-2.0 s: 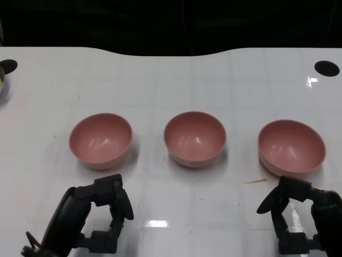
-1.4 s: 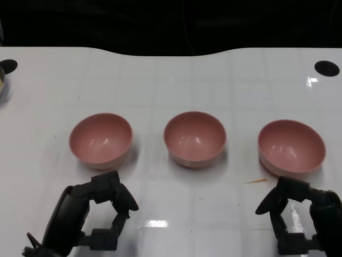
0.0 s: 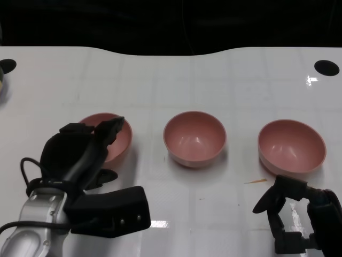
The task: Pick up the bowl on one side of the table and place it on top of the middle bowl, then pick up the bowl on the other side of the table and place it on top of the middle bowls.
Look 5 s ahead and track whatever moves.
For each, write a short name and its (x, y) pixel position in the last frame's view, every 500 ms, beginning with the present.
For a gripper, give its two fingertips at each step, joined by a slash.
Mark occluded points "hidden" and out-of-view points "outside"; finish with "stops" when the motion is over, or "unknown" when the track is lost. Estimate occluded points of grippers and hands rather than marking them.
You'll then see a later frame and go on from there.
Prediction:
pink bowl: (101, 141) (101, 141) (105, 136) (114, 111) (155, 101) (184, 109) (194, 127) (198, 134) stops
left gripper: (118, 176)/(124, 118) (113, 173)/(121, 142) (118, 169)/(127, 145) (126, 146)/(134, 124) (161, 137)/(168, 114) (183, 144)/(193, 116) (185, 158)/(209, 120) (189, 166)/(217, 111) (169, 170)/(194, 125) (141, 175)/(166, 158) (115, 182)/(138, 191)
right gripper: (278, 201)/(253, 212) (277, 201)/(252, 212) (276, 200)/(251, 211) (275, 200)/(250, 211) (274, 201)/(249, 212) (273, 201)/(248, 213) (272, 202)/(246, 213) stops

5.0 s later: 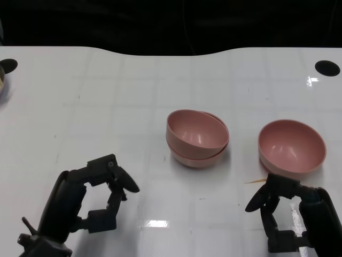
pink bowl: (292, 149) (292, 149) (292, 149) (292, 149) (286, 140) (270, 117) (248, 101) (216, 109) (201, 124) (199, 134) (200, 134)
left gripper: (115, 182)/(138, 191) (110, 188)/(125, 199) (112, 192)/(128, 202) (113, 192)/(130, 203) (115, 193)/(132, 204) (116, 194)/(134, 206) (117, 196)/(135, 208) (118, 198)/(136, 211) stops
right gripper: (271, 200)/(246, 210) (266, 186)/(252, 157) (273, 182)/(275, 127) (277, 187)/(273, 137) (273, 180)/(267, 138) (257, 156)/(255, 126) (236, 139)/(236, 118) (213, 145)/(211, 122) (205, 155)/(189, 127) (201, 162)/(180, 115) (202, 162)/(183, 105)

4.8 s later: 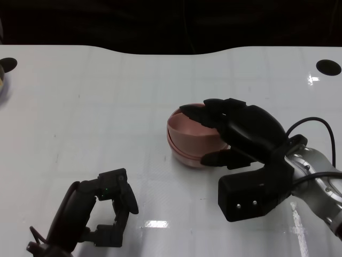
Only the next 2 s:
right gripper: (200, 161)/(180, 108) (204, 162)/(188, 99) (213, 172)/(201, 102) (228, 190)/(220, 128) (241, 206)/(237, 158)

